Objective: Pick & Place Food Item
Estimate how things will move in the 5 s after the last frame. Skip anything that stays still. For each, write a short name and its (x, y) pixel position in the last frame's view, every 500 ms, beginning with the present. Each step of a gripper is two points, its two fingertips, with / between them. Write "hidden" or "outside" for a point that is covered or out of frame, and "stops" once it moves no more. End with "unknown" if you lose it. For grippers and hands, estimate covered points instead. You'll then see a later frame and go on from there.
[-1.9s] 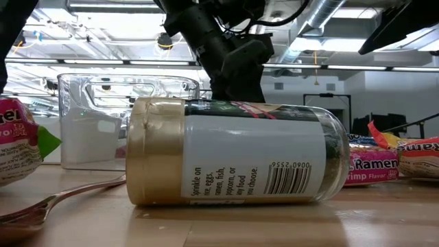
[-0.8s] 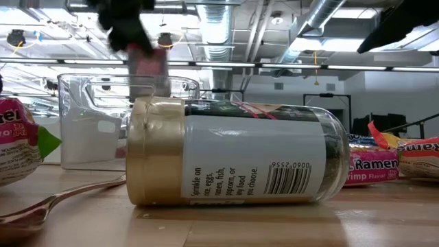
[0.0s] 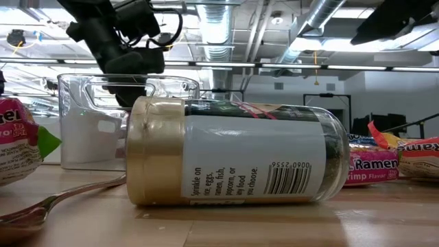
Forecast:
robot's left gripper: (150, 125)/(150, 122) (153, 124)/(150, 124) (158, 120)/(153, 124) (157, 117)/(150, 125) (157, 114)/(150, 123) (162, 91)/(156, 95) (137, 57)/(122, 42) outside (104, 19)/outside outside outside
robot's right gripper: (357, 33)/(351, 43) (357, 33)/(351, 44) (357, 33)/(351, 44) (357, 33)/(351, 44) (357, 33)/(351, 43) (356, 31)/(350, 43) (355, 29)/(349, 41) (354, 25)/(347, 38) (348, 5)/(341, 24) outside/(340, 21) (351, 4)/(340, 26)

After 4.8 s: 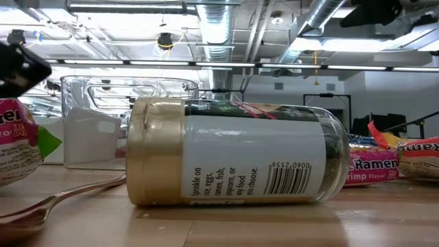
pink and green ramen packet: (14, 141) (10, 142) (6, 142) (5, 145) (7, 131) (12, 91) (16, 51) (79, 38) (157, 33) (198, 52) (214, 86)
robot's left gripper: outside outside outside outside outside outside outside outside (178, 3)/(178, 3) (216, 41)/(216, 41) (225, 83)/(225, 83)
robot's right gripper: (351, 3)/(341, 25) (351, 3)/(340, 25) outside/(340, 24) outside/(340, 24) outside/(340, 24) outside/(340, 22) outside/(338, 17) (353, 11)/(340, 30) (354, 26)/(343, 39) (358, 19)/(347, 34) (358, 16)/(348, 34)

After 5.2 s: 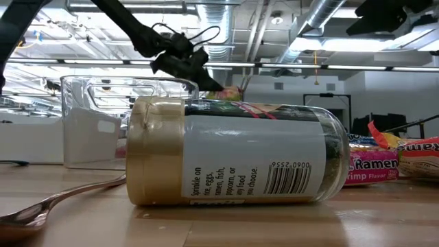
robot's left gripper: (223, 90)/(223, 90) (217, 107)/(217, 107) (214, 116)/(214, 116) (213, 119)/(213, 118) (214, 119)/(215, 116) (217, 95)/(218, 91) (213, 43)/(209, 39) outside outside outside outside
robot's right gripper: (356, 15)/(347, 32) (355, 14)/(347, 32) (356, 15)/(347, 32) (356, 15)/(347, 32) (356, 15)/(347, 32) (356, 16)/(347, 33) (358, 28)/(351, 42) (357, 29)/(351, 42) (347, 43)/(343, 53) (343, 64)/(332, 74) (363, 106)/(347, 111)

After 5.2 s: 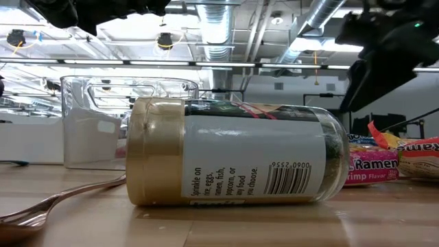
blue ramen packet: (352, 151) (352, 151) (352, 151) (352, 151) (352, 153) (352, 151) (350, 126) (316, 99) (273, 73) (261, 89) hidden
robot's left gripper: outside outside outside outside outside outside outside outside outside (187, 2)/outside (187, 7)/(187, 4)
robot's right gripper: (348, 111)/(339, 112) (331, 116)/(335, 123) (342, 123)/(333, 124) (335, 129)/(326, 131) (336, 145)/(329, 146) (338, 143)/(337, 144) (331, 120)/(331, 120) (303, 81)/(303, 81) (272, 60)/(272, 60) (254, 93)/(254, 93) (249, 114)/(249, 114)

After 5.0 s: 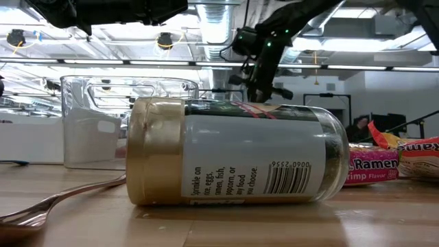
robot's left gripper: (187, 7)/(187, 4) (187, 7)/(187, 4) (187, 7)/(187, 4) (188, 12)/(187, 10) (188, 26)/(188, 24) (187, 34)/(187, 32) stops
robot's right gripper: (249, 114)/(249, 114) (257, 120)/(257, 120) (254, 119)/(263, 119) (247, 113)/(260, 111) (281, 91)/(289, 85) (345, 95)/(343, 96) (435, 99)/(423, 112) outside outside outside outside

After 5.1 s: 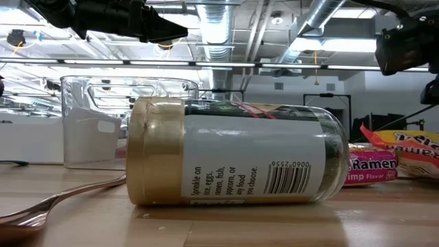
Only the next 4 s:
orange and yellow ramen packet: (417, 153) (412, 153) (410, 153) (410, 153) (410, 152) (407, 148) (319, 64) (284, 73) (263, 104)
pink shrimp ramen packet: (360, 166) (360, 166) (360, 166) (360, 166) (360, 166) (359, 166) (350, 165) stops
robot's right gripper: outside outside outside/(434, 141) outside outside (418, 130)/(418, 130) (321, 45)/(321, 45) (272, 56)/(272, 56) (258, 97)/(258, 97)

